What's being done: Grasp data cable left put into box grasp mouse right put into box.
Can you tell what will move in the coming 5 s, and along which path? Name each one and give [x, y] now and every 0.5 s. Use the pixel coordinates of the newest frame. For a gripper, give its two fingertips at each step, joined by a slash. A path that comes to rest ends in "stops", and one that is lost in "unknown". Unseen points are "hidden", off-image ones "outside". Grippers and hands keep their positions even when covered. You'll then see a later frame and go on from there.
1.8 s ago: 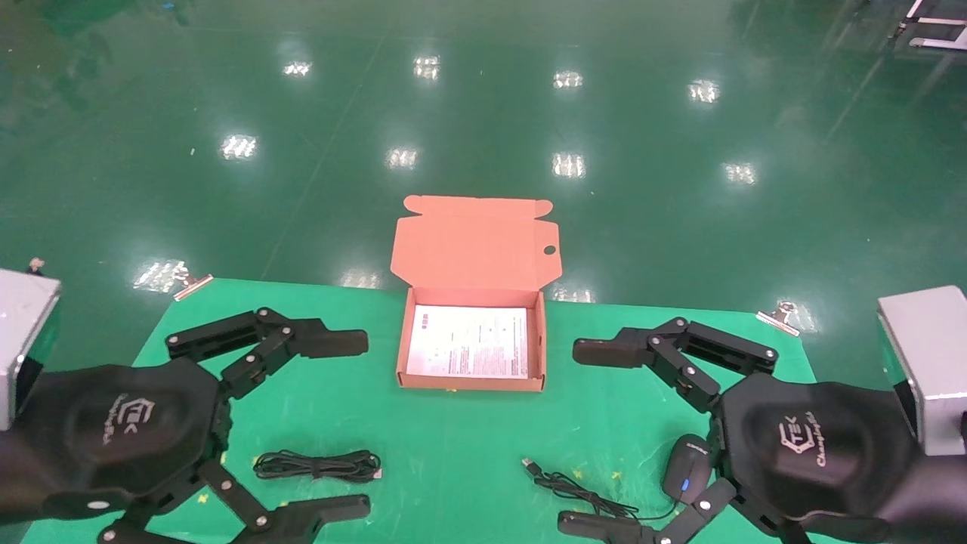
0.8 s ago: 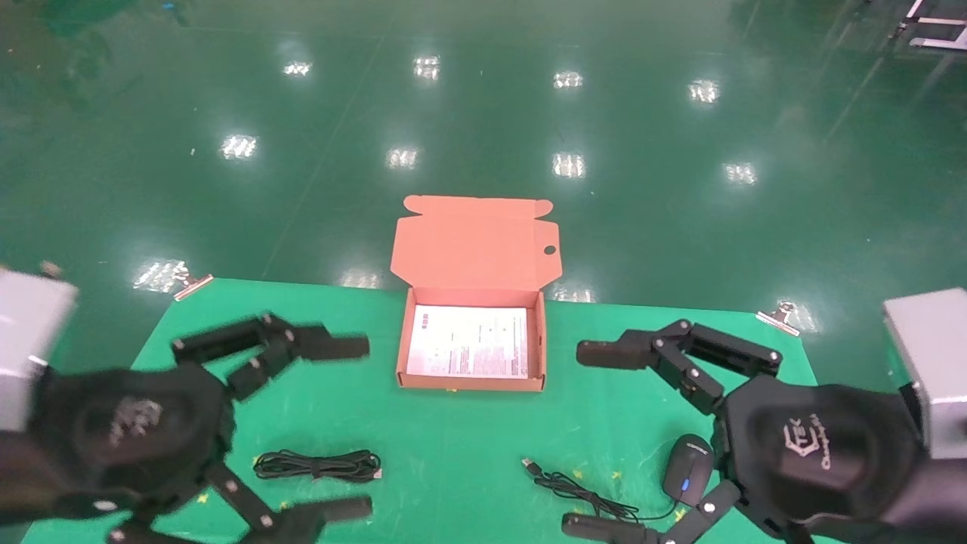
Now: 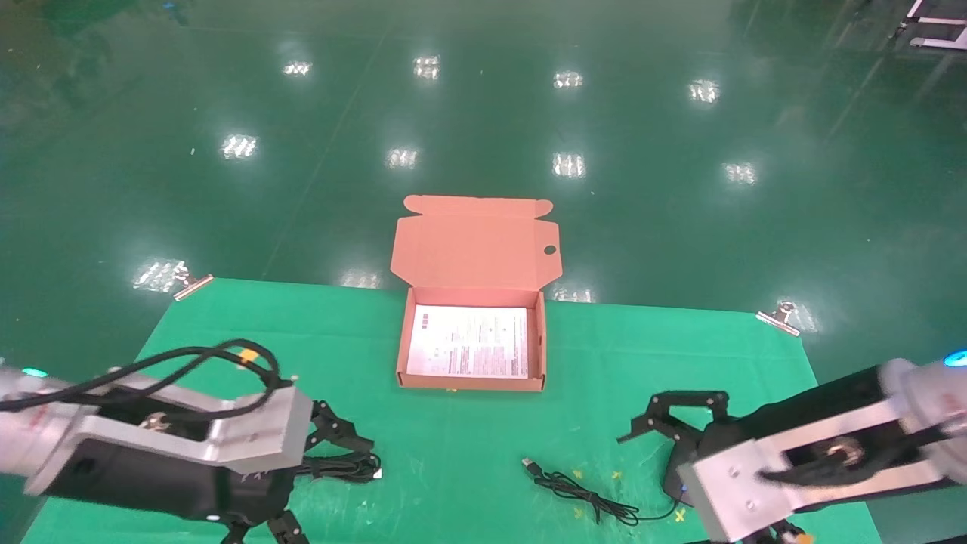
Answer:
black coiled data cable: [317, 465] [317, 465] [317, 465] [317, 465] [317, 465] [317, 465] [317, 465] [317, 468] [317, 471] [328, 395] [354, 207]
black wired mouse: [686, 468] [686, 468] [686, 468] [686, 468] hidden hidden hidden hidden hidden hidden [523, 199]
robot's left gripper: outside/[364, 467] outside/[331, 471] [306, 529]/[317, 461] [309, 511]/[314, 449] [310, 511]/[312, 453] [315, 507]/[314, 451] [316, 504]/[315, 455] [318, 496]/[318, 465] [319, 486]/[319, 475] [319, 422]/[318, 415] [340, 252]/[339, 244]
robot's right gripper: outside/[625, 471] outside/[637, 483] [675, 537]/[641, 469] outside/[631, 478] outside/[611, 481] outside/[602, 483] [615, 541]/[602, 487] [611, 531]/[603, 497] [607, 519]/[604, 508] [607, 414]/[607, 410] [537, 185]/[537, 181]

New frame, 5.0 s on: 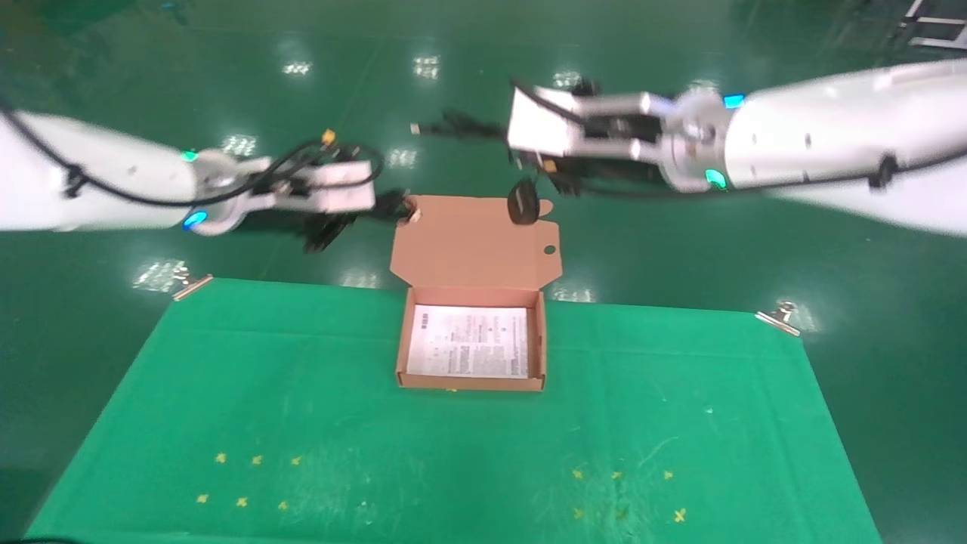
black coiled data cable: [354, 207] [350, 178] [316, 183] [274, 196] [249, 204] [250, 204] [267, 213] [347, 256] [427, 299] [478, 330] [483, 338]
black wired mouse: [523, 199] [499, 172] [490, 222] [485, 292] [468, 341] [442, 353] [452, 351] stops
robot's left gripper: [340, 252]/[339, 244] [338, 182]/[337, 174] [274, 208]/[273, 200] [237, 217]/[235, 209] [236, 217]/[235, 210] [236, 217]/[235, 210] [238, 219]/[237, 211] [312, 262]/[312, 255] [427, 302]/[427, 296] [470, 331]/[470, 325] [469, 336]/[469, 326]
robot's right gripper: [537, 185]/[537, 181] [478, 96]/[479, 92] [462, 160]/[463, 156] [444, 228]/[445, 225] [433, 297]/[434, 294] [469, 337]/[470, 334] [484, 344]/[486, 341] [506, 325]/[511, 312] [597, 305]/[614, 270] [658, 330]/[682, 278] [667, 336]/[691, 280]

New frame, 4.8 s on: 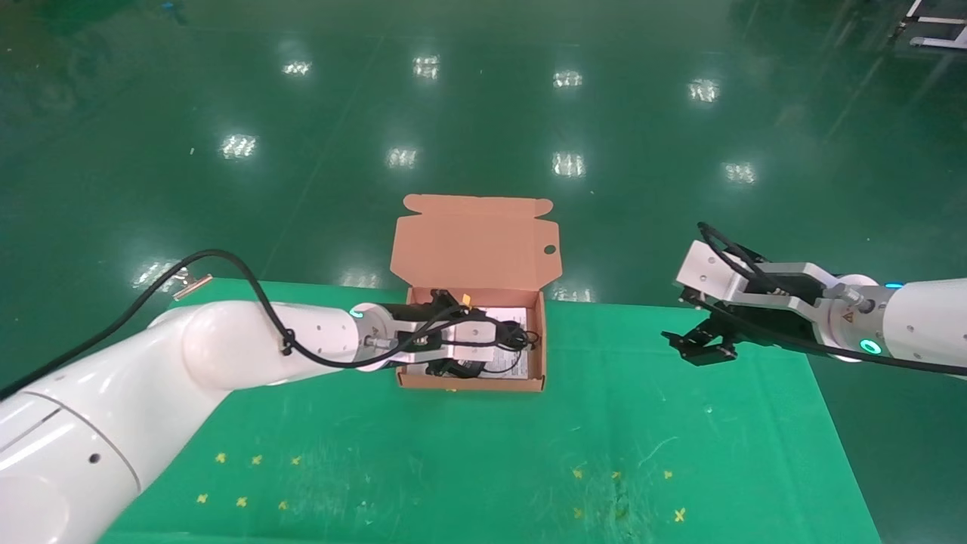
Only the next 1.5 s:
robot's left gripper: [470, 337]/[471, 330] [468, 303]/[469, 284] [464, 252]/[457, 209] [465, 300]/[446, 245]
robot's right gripper: [667, 336]/[691, 280] [670, 311]/[694, 253] [680, 290]/[697, 227] [630, 361]/[649, 300]

